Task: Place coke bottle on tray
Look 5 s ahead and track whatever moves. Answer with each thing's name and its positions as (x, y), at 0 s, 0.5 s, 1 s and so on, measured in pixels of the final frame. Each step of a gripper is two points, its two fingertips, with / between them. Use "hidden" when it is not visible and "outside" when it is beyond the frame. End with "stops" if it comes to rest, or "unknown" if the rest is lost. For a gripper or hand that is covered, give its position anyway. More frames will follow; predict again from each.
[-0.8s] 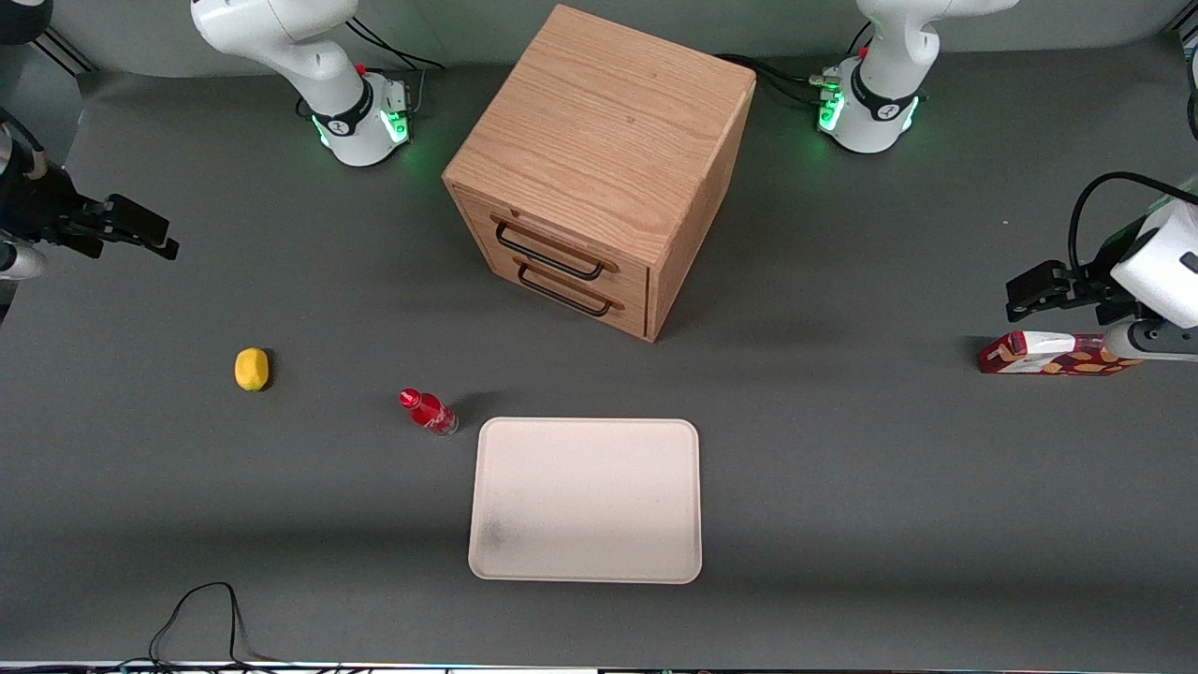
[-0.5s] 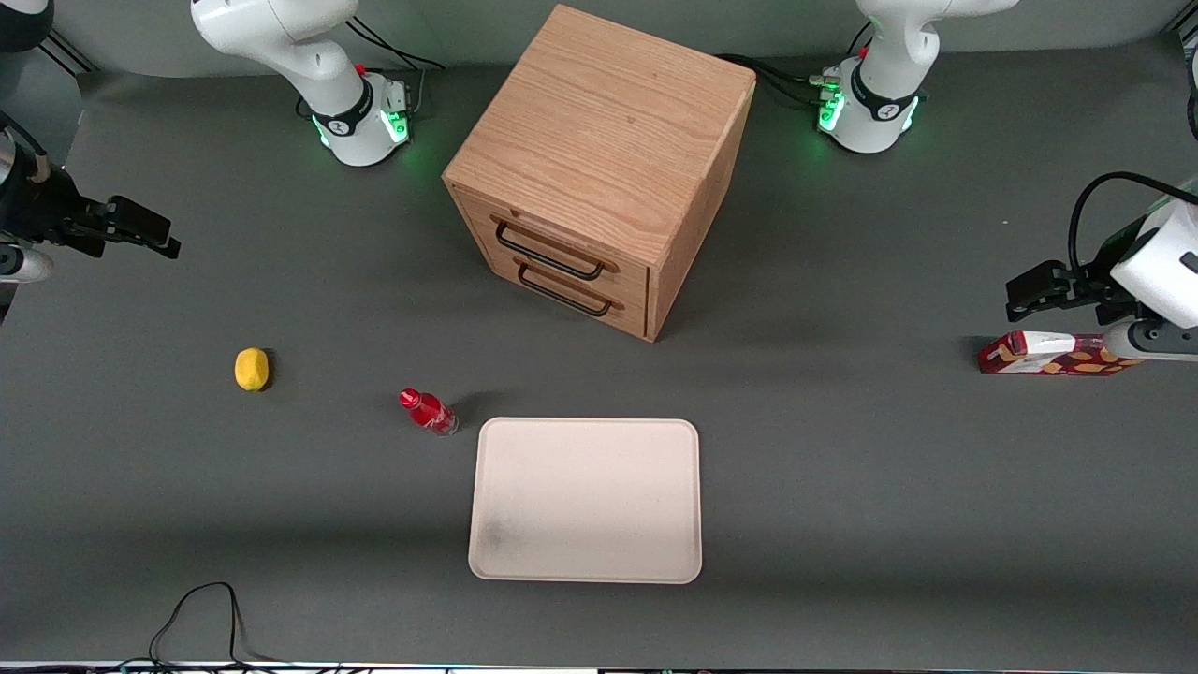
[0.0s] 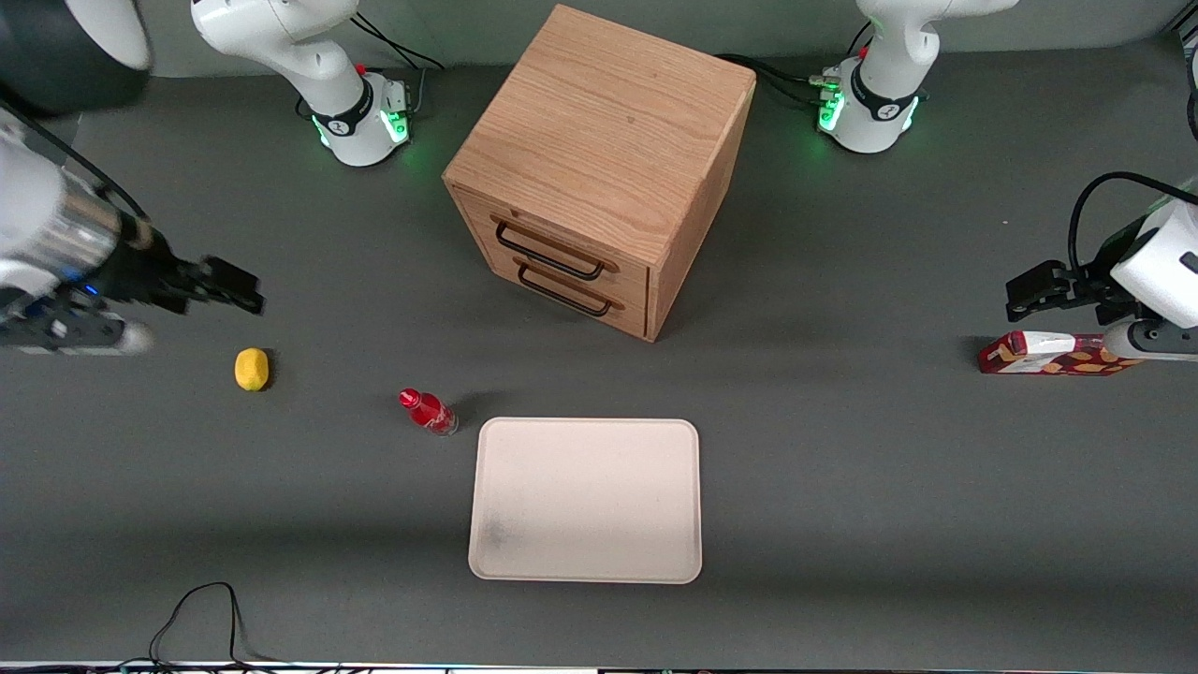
red coke bottle: (429, 412) (429, 412) (429, 412) (425, 415) (418, 423) (412, 433) (421, 473) (455, 517) (486, 541) (500, 545) (498, 548)
gripper: (191, 308)/(260, 308) (328, 395)/(388, 397) (376, 407)/(431, 409) (389, 399)/(442, 402) (409, 403)/(429, 404) (379, 414)/(401, 415) (357, 425)/(383, 423) (435, 516)/(457, 514) (464, 526)/(485, 525) (456, 529)/(497, 525) (394, 513)/(455, 510)

